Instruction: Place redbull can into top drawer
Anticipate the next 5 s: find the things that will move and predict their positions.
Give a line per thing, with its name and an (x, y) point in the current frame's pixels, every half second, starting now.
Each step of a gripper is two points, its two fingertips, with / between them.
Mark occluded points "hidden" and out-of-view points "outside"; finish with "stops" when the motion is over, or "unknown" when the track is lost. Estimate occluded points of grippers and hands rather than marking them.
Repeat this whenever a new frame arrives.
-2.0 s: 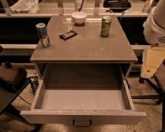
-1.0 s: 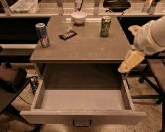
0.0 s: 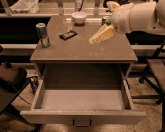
robot gripper: (91, 41)/(108, 3) (84, 41)/(101, 7) (77, 41)/(93, 11) (63, 40)/(78, 16) (54, 38)/(68, 19) (48, 39)/(63, 20) (42, 39)/(56, 22) (37, 38)/(49, 23) (35, 35)/(45, 25) (34, 32)/(41, 26) (35, 31)/(42, 24)

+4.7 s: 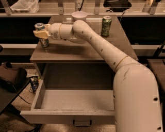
blue and silver Red Bull can: (42, 35) (44, 32) (46, 39) (55, 55) (76, 68) (89, 74) (87, 74) (79, 78) (77, 83) (76, 87) (75, 92)
robot gripper: (34, 32)/(40, 26) (36, 29)/(42, 22) (36, 36)/(44, 28) (44, 53)/(53, 43) (67, 67)/(74, 57) (80, 72)/(87, 63) (78, 72)/(85, 63) (72, 78)/(77, 69) (70, 84)/(73, 75) (70, 89)/(72, 79) (69, 93)/(70, 84)

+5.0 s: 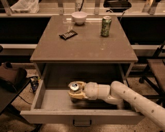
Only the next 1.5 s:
robot gripper: (69, 93)/(70, 84) (68, 93)/(69, 84) (69, 100)/(71, 81) (70, 106)/(74, 77)

